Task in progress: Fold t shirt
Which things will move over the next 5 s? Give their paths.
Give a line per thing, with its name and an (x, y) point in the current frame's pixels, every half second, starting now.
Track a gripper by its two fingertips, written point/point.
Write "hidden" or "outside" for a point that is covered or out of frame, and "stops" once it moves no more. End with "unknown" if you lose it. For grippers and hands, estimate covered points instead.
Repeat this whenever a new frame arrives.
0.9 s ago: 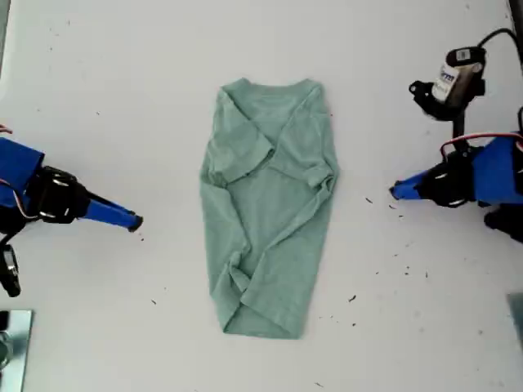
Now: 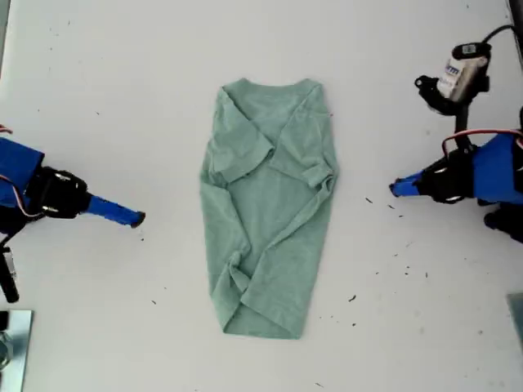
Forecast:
green t-shirt: (267, 203) (267, 203) (267, 203) (267, 203) (266, 205) (265, 209) (263, 212) (263, 196) (263, 179) (263, 163) (263, 163)
robot's left gripper: (132, 223)/(137, 225) (123, 227)/(123, 227) (98, 250)/(98, 250) (126, 287)/(151, 300) (200, 287)/(227, 306) (209, 294)/(228, 306) (223, 314)/(223, 315) (237, 305)/(238, 306) (244, 167)/(246, 167) (165, 72)/(180, 69) (145, 193)/(145, 193)
robot's right gripper: (401, 186)/(398, 187) (396, 196)/(394, 196) (389, 222)/(387, 223) (345, 253)/(308, 268) (332, 271)/(289, 288) (312, 297)/(279, 312) (307, 307)/(305, 308) (286, 266)/(285, 267) (299, 151)/(296, 153) (350, 80)/(320, 79) (400, 173)/(383, 171)

